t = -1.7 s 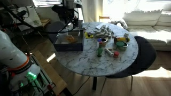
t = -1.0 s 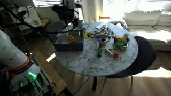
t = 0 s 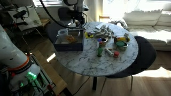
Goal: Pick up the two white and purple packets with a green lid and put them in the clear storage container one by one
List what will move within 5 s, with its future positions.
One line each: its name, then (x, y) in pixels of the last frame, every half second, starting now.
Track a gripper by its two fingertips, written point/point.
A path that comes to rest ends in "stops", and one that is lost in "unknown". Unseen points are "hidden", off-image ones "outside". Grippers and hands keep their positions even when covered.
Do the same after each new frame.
gripper: (81, 27)/(74, 23) (90, 26)/(85, 23) (93, 29)/(89, 26) (93, 29)/(90, 26) (92, 30)/(88, 26) (93, 31)/(90, 28) (95, 32)/(92, 29) (95, 33)/(93, 30) (96, 32)/(95, 31) (96, 31)/(95, 30) (95, 28)/(94, 28)

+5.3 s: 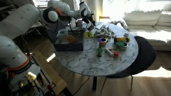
white and purple packet: (91, 28) (91, 26) (89, 25) (85, 25) (81, 26) (76, 27) (77, 31) (74, 36) stops
gripper: (95, 25)/(94, 25) (95, 21)/(94, 21) (92, 20)/(92, 20) (90, 19)/(90, 19) (80, 20)/(80, 20) (79, 22)/(79, 22) (79, 25)/(79, 25) (79, 27)/(79, 27) (80, 22)/(79, 20) (83, 22)/(80, 19) (87, 23)/(83, 19)

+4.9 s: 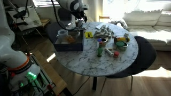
white and purple packet: (86, 28) (86, 28) (86, 28) (86, 28) (86, 28) (86, 28) (87, 27) (87, 24) (88, 20) (88, 19) (89, 18)
gripper: (86, 22)/(82, 19) (88, 26)/(83, 21) (87, 27)/(83, 23) (87, 28)/(83, 25) (87, 29)/(84, 27) (86, 29)/(85, 28) (87, 28)/(87, 28) (87, 24)/(87, 24) (88, 20)/(88, 20) (89, 18)/(89, 18) (89, 18)/(89, 18)

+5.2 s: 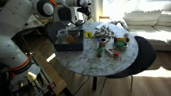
white and purple packet: (90, 18) (88, 18) (86, 18) (84, 18) (80, 22) (76, 27) (77, 28) (78, 29) (77, 34) (76, 36) (76, 36)
gripper: (89, 18)/(89, 18) (87, 18)/(86, 18) (85, 17)/(84, 17) (83, 18)/(82, 18) (78, 23)/(78, 23) (72, 29)/(71, 29) (74, 28)/(74, 28) (75, 30)/(75, 30) (75, 31)/(74, 31) (76, 29)/(73, 29) (83, 20)/(78, 18)

